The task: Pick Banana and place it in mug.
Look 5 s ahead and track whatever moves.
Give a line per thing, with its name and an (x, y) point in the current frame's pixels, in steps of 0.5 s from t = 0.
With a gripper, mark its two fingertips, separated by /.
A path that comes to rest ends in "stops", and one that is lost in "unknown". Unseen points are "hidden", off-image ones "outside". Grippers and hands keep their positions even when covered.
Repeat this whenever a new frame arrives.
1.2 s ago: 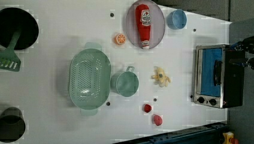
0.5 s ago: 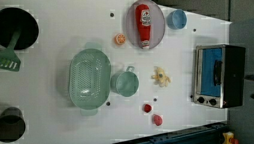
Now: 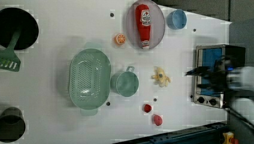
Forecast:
yellow plush peeled banana: (161, 77) (161, 77) (161, 77) (160, 76) (160, 76) (182, 78) (210, 78) (190, 83) (145, 89) (129, 87) (125, 85)
black robot gripper: (185, 74)/(197, 86) (166, 78)/(177, 87) (156, 76)/(168, 84) (155, 76)/(164, 81) (158, 76)/(164, 79) (180, 78)/(186, 81) (207, 77)/(213, 82) (187, 83)/(194, 88) (141, 88)/(149, 95) (127, 85)/(135, 94) (127, 80)/(137, 94)

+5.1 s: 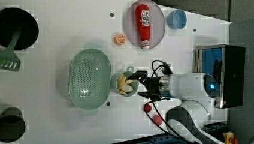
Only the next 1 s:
black robot gripper: (127, 79)/(137, 93) (183, 69)/(192, 87) (235, 59)/(243, 80)

